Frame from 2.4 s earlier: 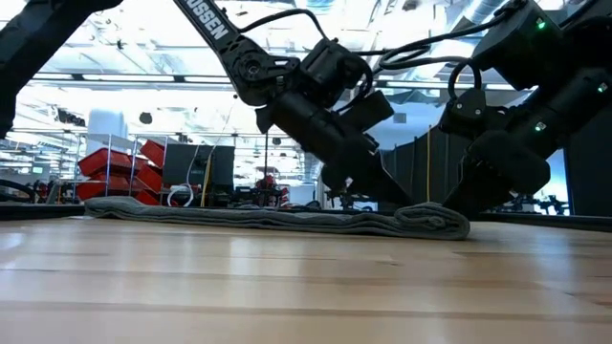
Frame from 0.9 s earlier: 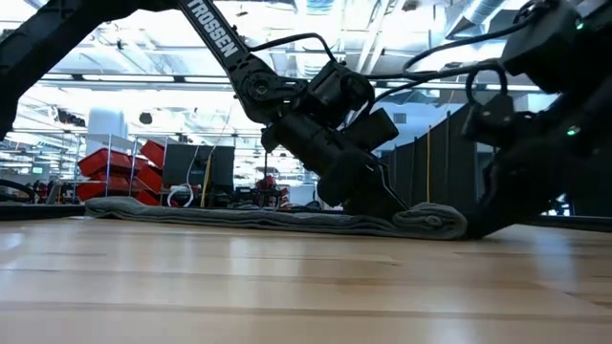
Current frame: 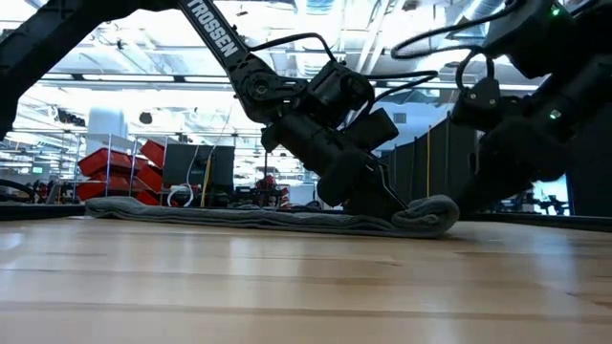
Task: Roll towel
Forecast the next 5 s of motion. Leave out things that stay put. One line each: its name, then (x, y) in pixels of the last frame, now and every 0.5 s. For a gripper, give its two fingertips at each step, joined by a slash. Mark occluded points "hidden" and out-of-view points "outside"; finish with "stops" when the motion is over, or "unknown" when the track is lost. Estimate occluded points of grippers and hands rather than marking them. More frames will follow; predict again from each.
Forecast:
grey towel: (281, 218) (277, 218) (273, 217) (270, 217) (266, 216) (261, 214) (255, 212) stops
left gripper: (409, 222)/(406, 219) (406, 219)/(403, 217) (402, 217)/(399, 215) (399, 215)/(396, 213) (390, 209)/(387, 207) (365, 170)/(365, 168) (342, 134)/(345, 131) (343, 146)/(348, 144) (344, 177)/(354, 174) (344, 175)/(353, 170) (341, 187)/(351, 181)
right gripper: (447, 216)/(444, 212) (443, 217)/(440, 213) (439, 219)/(435, 215) (435, 220)/(431, 216) (426, 217)/(423, 213) (406, 202)/(404, 198) (386, 191)/(384, 186) (373, 200)/(369, 195) (356, 204)/(352, 199) stops

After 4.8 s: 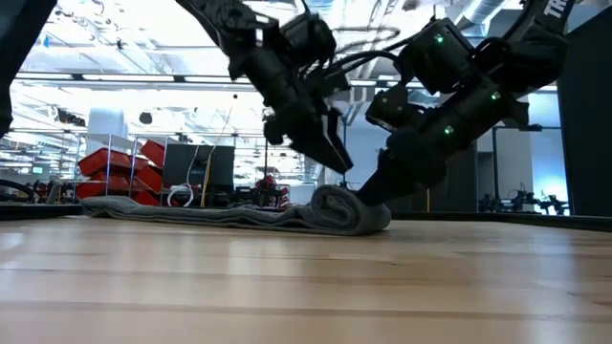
grey towel: (251, 214) (254, 215) (280, 216) (287, 216) stops
left gripper: (344, 174)/(353, 167) (337, 206)/(349, 201) (368, 216)/(375, 212) (394, 211)/(396, 207) (409, 206)/(409, 203) (410, 201)/(409, 199) (412, 206)/(410, 203) (413, 213)/(412, 209) (415, 220)/(413, 216) (417, 221)/(415, 217) (409, 220)/(409, 216)
right gripper: (356, 205)/(352, 201) (361, 210)/(358, 205) (416, 186)/(412, 183) (422, 190)/(419, 186) (426, 197)/(423, 192) (428, 208)/(424, 202) (445, 214)/(440, 209) (465, 219)/(460, 214) (485, 224)/(480, 219) (465, 237)/(460, 230) (457, 221)/(453, 215)

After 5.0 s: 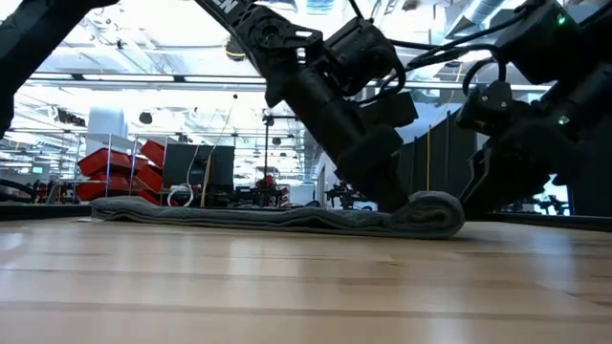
grey towel: (289, 217) (291, 217) (306, 217) (306, 217) (290, 215) (275, 213) (251, 211) (218, 209) (204, 207) stops
left gripper: (409, 220)/(409, 216) (413, 202)/(414, 198) (409, 225)/(411, 221) (409, 225)/(411, 221) (390, 221)/(394, 217) (370, 175)/(374, 172) (361, 129)/(365, 126) (332, 120)/(338, 118) (318, 119)/(324, 117) (305, 149)/(311, 146) (294, 188)/(300, 184)
right gripper: (457, 221)/(453, 215) (465, 228)/(459, 222) (480, 239)/(474, 233) (476, 238)/(471, 232) (453, 216)/(449, 210) (434, 204)/(431, 200) (401, 198)/(398, 193) (348, 192)/(345, 186) (315, 184)/(312, 180) (302, 203)/(299, 197) (311, 201)/(307, 196)

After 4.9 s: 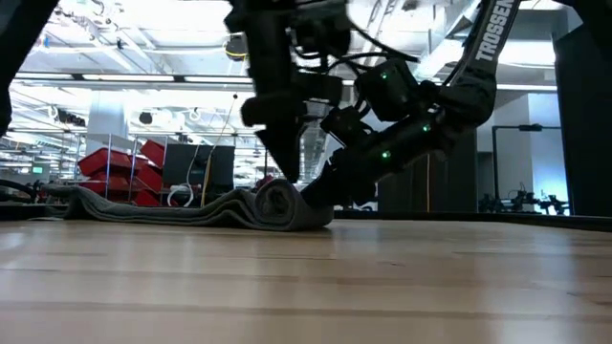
grey towel: (200, 208) (215, 210) (249, 213) (333, 216) (335, 216) (337, 217) (338, 217) (338, 215) (350, 218) stops
left gripper: (292, 184)/(297, 181) (305, 200)/(309, 195) (339, 212)/(341, 207) (432, 212)/(432, 207) (430, 213)/(433, 208) (428, 214)/(434, 209) (427, 215)/(435, 209) (442, 198)/(446, 193) (454, 213)/(457, 208) (456, 216)/(459, 211) (460, 217)/(464, 212)
right gripper: (299, 204)/(295, 198) (356, 191)/(352, 187) (412, 178)/(408, 174) (451, 165)/(448, 161) (448, 172)/(445, 168) (445, 179)/(442, 175) (440, 204)/(436, 199) (443, 206)/(439, 202) (455, 206)/(452, 201) (517, 212)/(512, 208) (513, 233)/(507, 228)

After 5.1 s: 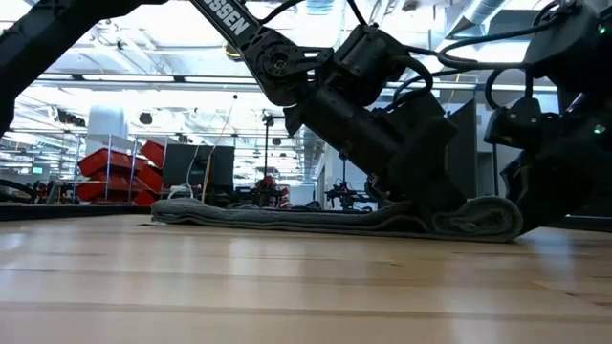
grey towel: (354, 219) (342, 218) (342, 217) (341, 217) (320, 212) (314, 212) (283, 210) (239, 210) (253, 210) (260, 209) (255, 209)
left gripper: (461, 217)/(465, 212) (451, 210)/(454, 205) (420, 209)/(421, 205) (420, 221)/(421, 216) (406, 219)/(408, 215) (402, 215)/(404, 211) (348, 206)/(353, 203) (290, 170)/(297, 170) (292, 199)/(300, 198) (290, 217)/(299, 214) (283, 218)/(290, 214)
right gripper: (509, 238)/(502, 232) (507, 240)/(500, 234) (499, 241)/(493, 235) (488, 240)/(482, 234) (446, 194)/(443, 188) (446, 200)/(442, 194) (415, 193)/(412, 187) (370, 209)/(367, 204) (366, 203)/(363, 198) (360, 195)/(357, 189) (351, 184)/(348, 178)

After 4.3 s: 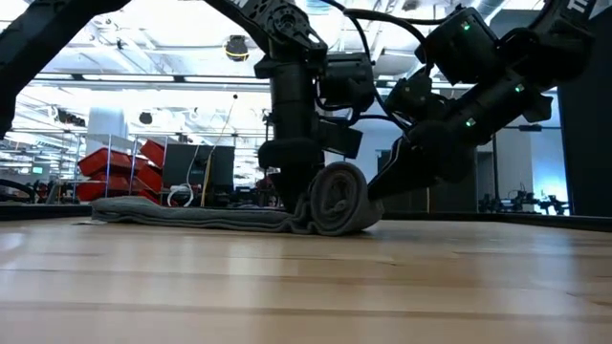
grey towel: (262, 209) (257, 209) (252, 208) (251, 208) (251, 208) (251, 208) (250, 208) (250, 209) (234, 212) (233, 213) (241, 214)
left gripper: (294, 217)/(302, 214) (286, 217)/(293, 214) (278, 218)/(285, 214) (272, 216)/(282, 213) (267, 214)/(281, 211) (261, 212)/(279, 209) (317, 138)/(324, 135) (344, 174)/(351, 170) (312, 204)/(319, 201) (318, 209)/(325, 205) (310, 201)/(317, 196)
right gripper: (363, 200)/(361, 194) (355, 188)/(352, 183) (346, 177)/(343, 171) (341, 177)/(338, 171) (336, 179)/(333, 173) (332, 182)/(329, 176) (331, 180)/(328, 175) (339, 189)/(337, 183) (336, 188)/(332, 183) (327, 192)/(323, 188) (314, 204)/(310, 200)

